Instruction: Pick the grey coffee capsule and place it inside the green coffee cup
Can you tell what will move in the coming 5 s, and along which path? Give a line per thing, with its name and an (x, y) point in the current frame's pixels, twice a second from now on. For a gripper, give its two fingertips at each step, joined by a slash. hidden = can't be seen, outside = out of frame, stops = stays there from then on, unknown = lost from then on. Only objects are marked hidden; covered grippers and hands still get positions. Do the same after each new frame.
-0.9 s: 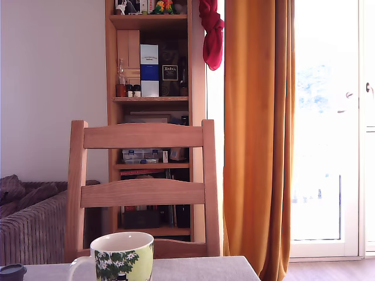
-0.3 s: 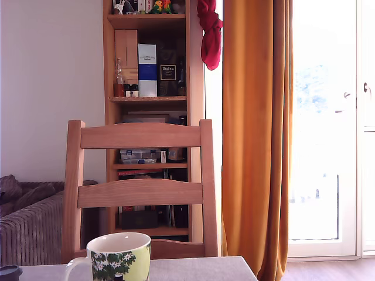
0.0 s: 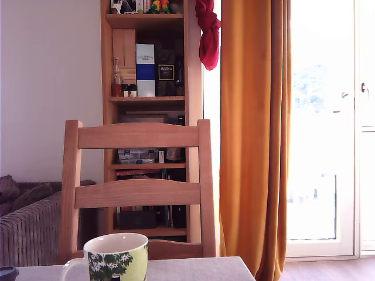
grey coffee capsule: (5, 279) (5, 279) (5, 279) (5, 279) (5, 279) (5, 279) (5, 279) (18, 274) (77, 198) (104, 211) (96, 223)
gripper: outside outside outside outside/(13, 233) outside/(31, 261) outside outside outside/(35, 278) (74, 202)/(91, 192) (100, 215)/(119, 205) (93, 227)/(113, 218)

